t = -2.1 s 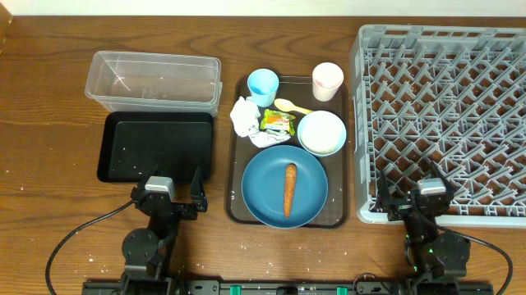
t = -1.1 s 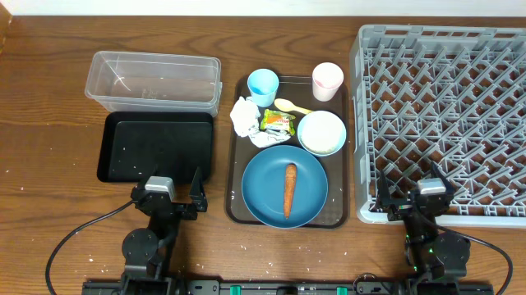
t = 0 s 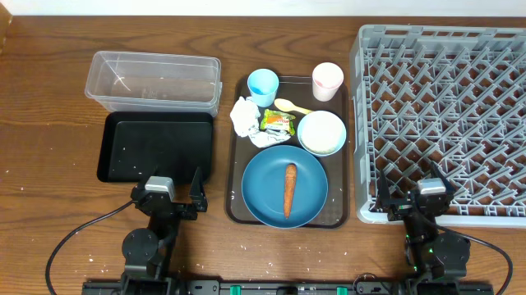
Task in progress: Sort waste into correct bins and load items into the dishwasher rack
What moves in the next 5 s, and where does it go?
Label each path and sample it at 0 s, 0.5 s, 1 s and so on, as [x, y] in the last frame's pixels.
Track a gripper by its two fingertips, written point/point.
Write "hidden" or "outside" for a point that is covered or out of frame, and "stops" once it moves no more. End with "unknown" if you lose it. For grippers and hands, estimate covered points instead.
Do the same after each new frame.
large crumpled white napkin: [245, 117] [245, 117] [245, 117] [245, 117] [245, 117] hidden hidden hidden hidden [225, 107] [228, 112]
small crumpled white napkin: [269, 138] [269, 138] [269, 138] [269, 138] [269, 138] [269, 138] [269, 138] [270, 138] [277, 139] [243, 118] [240, 141]
robot's left gripper: [158, 167]/[197, 169] [158, 167]/[197, 169] [155, 126]/[198, 131] [196, 89]/[237, 97] [218, 113]/[253, 111] [242, 127]/[275, 126] [246, 119]/[280, 117] [248, 123]/[280, 121] [262, 124]/[263, 124] [221, 75]/[222, 75] [171, 49]/[173, 48]
robot's right gripper: [381, 170]/[428, 164] [383, 165]/[432, 157] [388, 140]/[442, 124] [386, 115]/[438, 97] [378, 123]/[425, 107] [377, 127]/[423, 111] stops

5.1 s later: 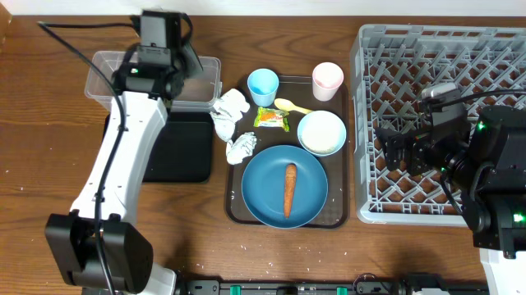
small crumpled white napkin: [241, 148] [241, 150] [240, 152] [239, 155] [237, 147] hidden [192, 92] hidden hidden hidden [192, 92]
robot's left gripper: [173, 67]/[184, 63] [207, 133]/[235, 131] [219, 142]/[247, 144] [227, 148]/[245, 150] [237, 139]/[238, 139] [196, 65]/[197, 65] [161, 60]/[194, 56] [181, 86]/[218, 88] [210, 117]/[240, 122] [213, 116]/[242, 121] [223, 126]/[233, 127]

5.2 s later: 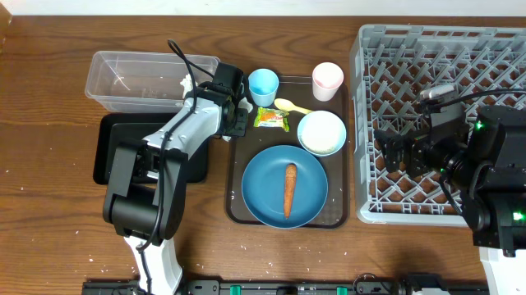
large crumpled white napkin: [233, 115] hidden hidden [154, 96] stops
robot's left gripper: [226, 126]/[232, 127] [227, 112]/[228, 112] [197, 48]/[198, 48] [165, 81]/[190, 76] [191, 70]/[225, 69] [245, 104]/[270, 110] [261, 108]/[286, 113] [264, 96]/[286, 108] [262, 107]/[285, 116] [263, 113]/[287, 114] [266, 115]/[280, 115]

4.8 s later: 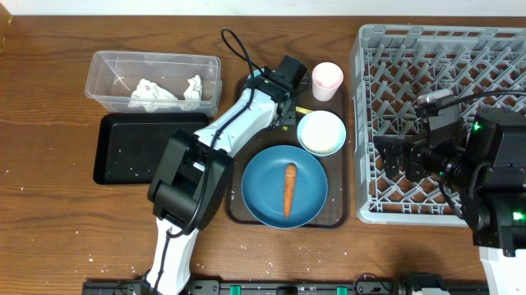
yellow-green snack wrapper: [272, 119] hidden hidden hidden hidden hidden hidden [173, 80] stops
robot's left gripper: [265, 115]/[282, 115] [273, 118]/[278, 118] [273, 118]/[274, 118] [263, 85]/[264, 85] [176, 62]/[182, 61] [164, 75]/[193, 70] [229, 84]/[256, 90] [254, 83]/[277, 98] [261, 92]/[278, 104] [268, 95]/[269, 95] [236, 62]/[237, 62]
robot's right gripper: [374, 138]/[419, 123] [374, 138]/[419, 123] [374, 140]/[419, 125] [374, 140]/[419, 125] [374, 139]/[419, 124] [370, 123]/[415, 106] [365, 119]/[407, 108] [366, 125]/[407, 115] [367, 126]/[408, 117] [367, 126]/[409, 117] [366, 112]/[404, 100]

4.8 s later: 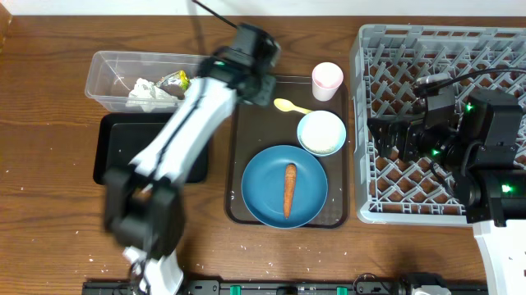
light blue cup: hidden [246, 79] [276, 97] [277, 96] [292, 90] [317, 90] [362, 116] [408, 142] [443, 164] [439, 166] [436, 168]
robot's left gripper: [255, 83]/[256, 83] [252, 80]/[253, 80] [273, 91]/[273, 91] [273, 88]/[273, 88] [274, 90]/[277, 88] [271, 86]/[275, 84] [253, 87]/[264, 84] [222, 103]/[237, 100] stops
robot's right gripper: [368, 119]/[410, 110] [341, 106]/[368, 85] [305, 116]/[314, 85] [284, 114]/[290, 94] [282, 112]/[287, 94] [336, 92]/[345, 84] [414, 122]/[436, 127] [433, 161]/[459, 168] [443, 154]/[467, 163] [436, 157]/[459, 166] [433, 139]/[474, 156]

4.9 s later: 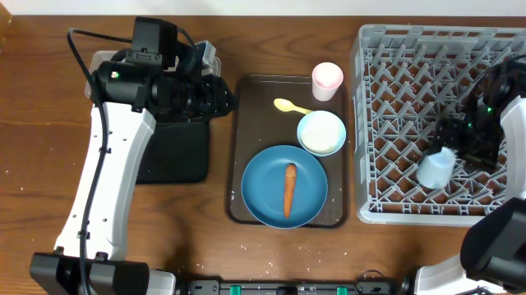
pink cup: [327, 81] [327, 81] [327, 81] [322, 85] [319, 88] [315, 78] [276, 57] [286, 61] [296, 66] [299, 67] [300, 66]
robot's left gripper: [219, 106]/[235, 103] [257, 80]/[280, 86] [290, 79]/[311, 88] [302, 76]/[325, 85] [307, 85]/[312, 87] [300, 75]/[301, 75] [269, 60]/[269, 59] [274, 61]/[275, 60] [294, 71]/[294, 71] stops
robot's right gripper: [430, 150]/[465, 165] [447, 109]/[493, 125] [423, 110]/[469, 120] [418, 113]/[463, 121] [418, 113]/[463, 121] [409, 104]/[452, 111] [311, 89]/[325, 76] [311, 85]/[314, 62] [289, 88]/[298, 52] [289, 82]/[296, 59] [291, 85]/[298, 62]

